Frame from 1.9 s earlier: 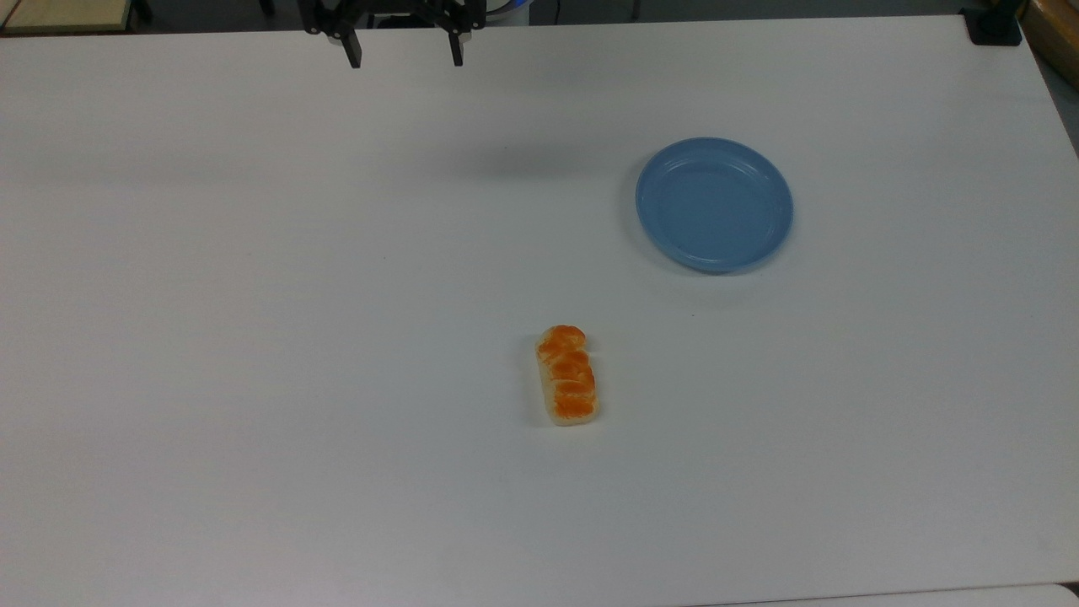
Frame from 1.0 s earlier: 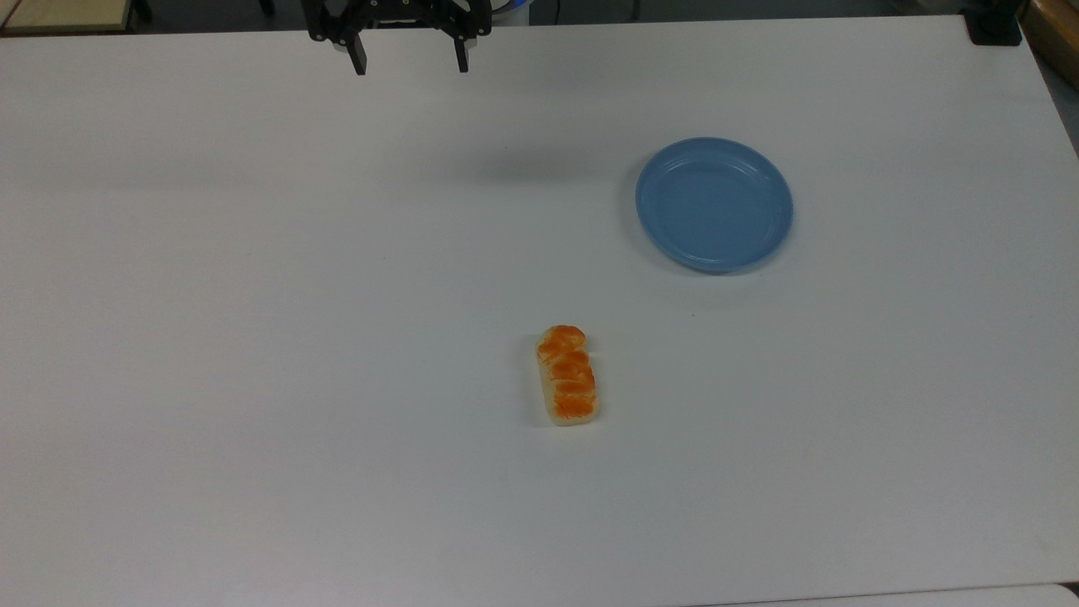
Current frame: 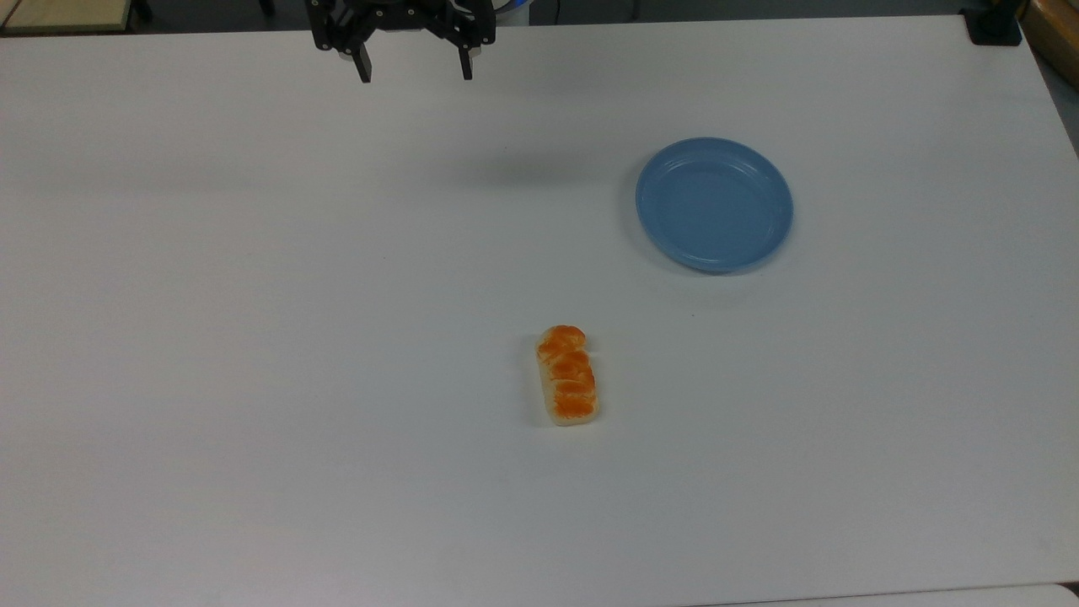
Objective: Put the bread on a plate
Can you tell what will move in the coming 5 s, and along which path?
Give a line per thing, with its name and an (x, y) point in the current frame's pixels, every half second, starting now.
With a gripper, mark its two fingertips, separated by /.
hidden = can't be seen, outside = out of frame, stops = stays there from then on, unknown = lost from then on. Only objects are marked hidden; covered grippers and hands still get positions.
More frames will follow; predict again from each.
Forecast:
golden bread loaf: (568, 376) (568, 376) (568, 376) (568, 376) (568, 376) (568, 376) (568, 376) (565, 380) (586, 352) (664, 234) (704, 177)
gripper: (370, 76)/(462, 74) (374, 83)/(466, 80) (396, 134)/(486, 132) (444, 225)/(526, 226) (511, 283)/(592, 286) (535, 334)/(612, 342) (533, 348)/(608, 355) (543, 357)/(585, 361) (549, 348)/(587, 351) (643, 210)/(682, 208) (682, 156)/(719, 158)

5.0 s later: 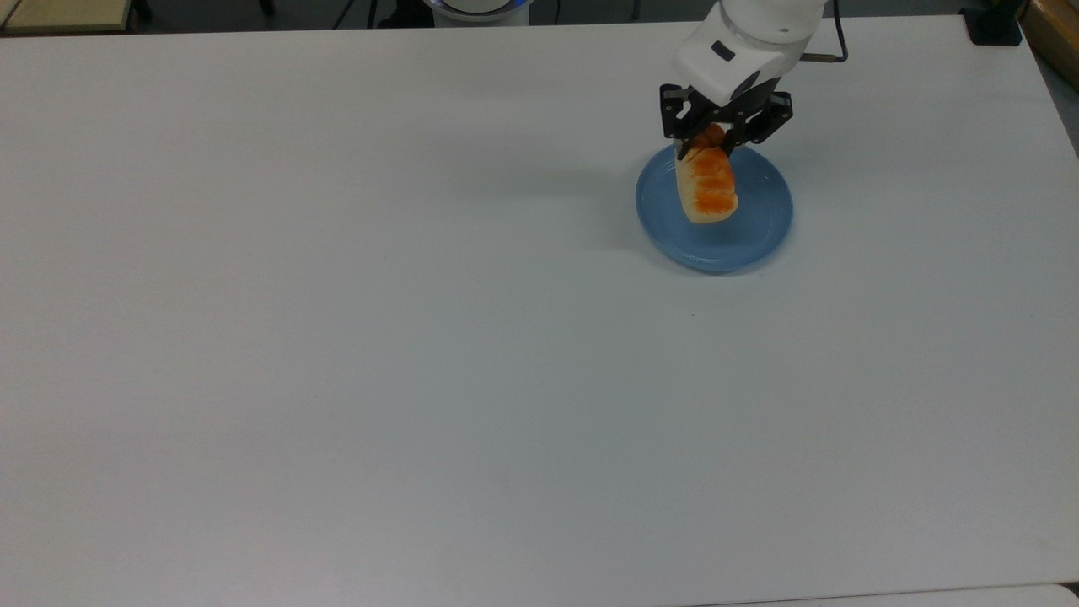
golden bread loaf: (706, 174) (728, 184) (725, 200) stops
gripper: (685, 154)/(722, 157) (711, 164)/(746, 169) (710, 181)/(743, 187) (696, 182)/(749, 191) (686, 180)/(753, 192) (637, 146)/(711, 168) (516, 61)/(600, 81) outside/(416, 16) (275, 27)/(373, 36) (290, 45)/(388, 55) (314, 55)/(411, 63)

